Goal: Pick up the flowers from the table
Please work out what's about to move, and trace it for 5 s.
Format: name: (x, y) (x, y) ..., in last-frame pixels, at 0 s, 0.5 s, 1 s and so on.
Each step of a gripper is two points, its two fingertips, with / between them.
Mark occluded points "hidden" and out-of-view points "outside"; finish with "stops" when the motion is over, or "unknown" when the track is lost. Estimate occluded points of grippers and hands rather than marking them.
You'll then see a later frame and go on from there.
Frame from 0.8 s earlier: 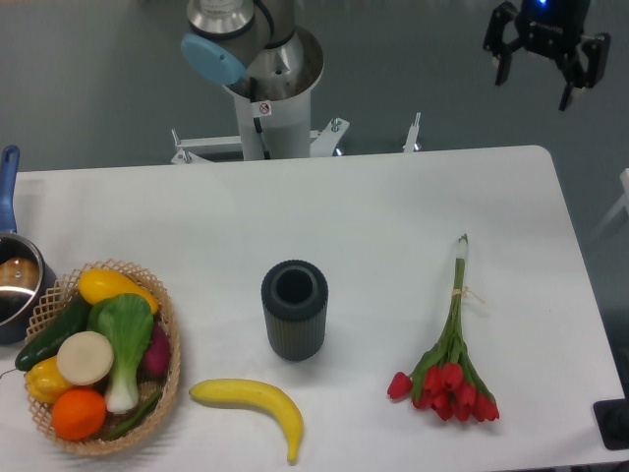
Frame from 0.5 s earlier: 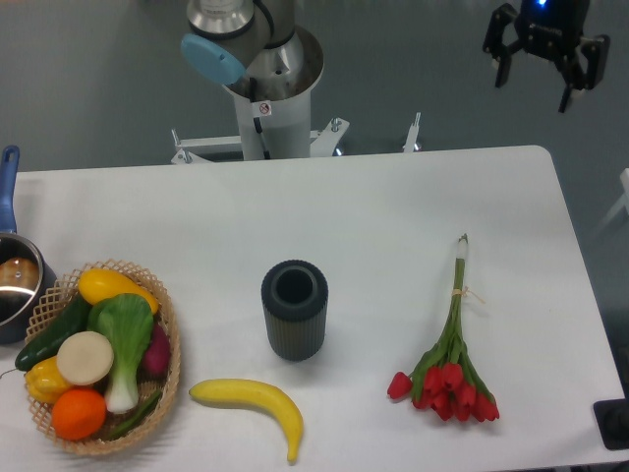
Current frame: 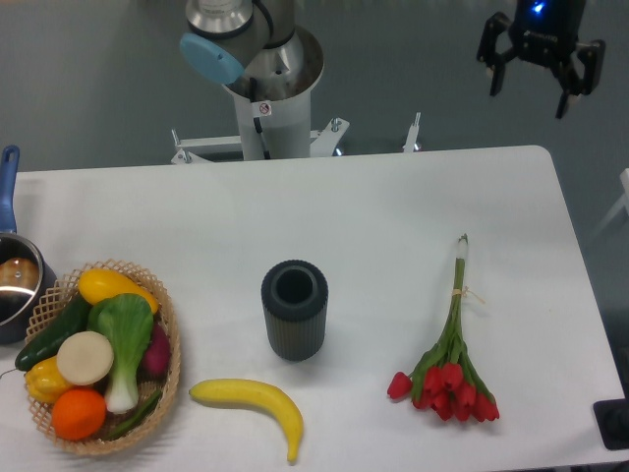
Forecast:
gripper: (559, 112)/(499, 92) (540, 164)/(474, 158) (506, 221)/(444, 209) (499, 263)/(442, 251) (476, 292)/(423, 276) (471, 307)/(420, 289) (479, 319)/(428, 302) (473, 325)/(424, 307) (466, 327)/(425, 312) (458, 326)/(428, 315) (456, 325)/(433, 317)

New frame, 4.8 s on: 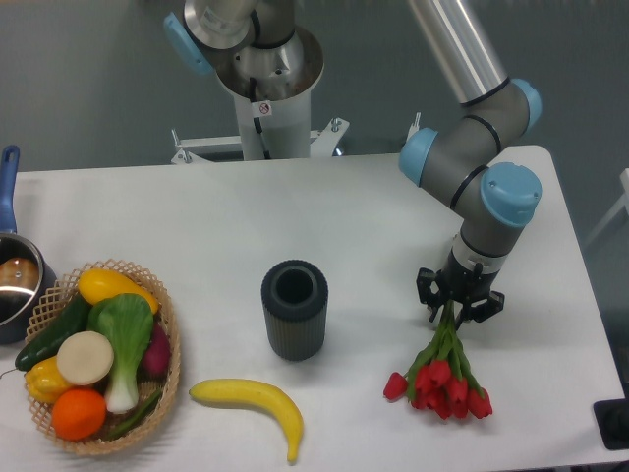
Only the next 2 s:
red tulip bouquet: (444, 360) (442, 359) (440, 359) (445, 356) (446, 346)
gripper: (457, 325)/(431, 317) (455, 324)/(436, 318) (448, 323)/(439, 320) (460, 318)/(450, 315) (465, 311)/(453, 308)

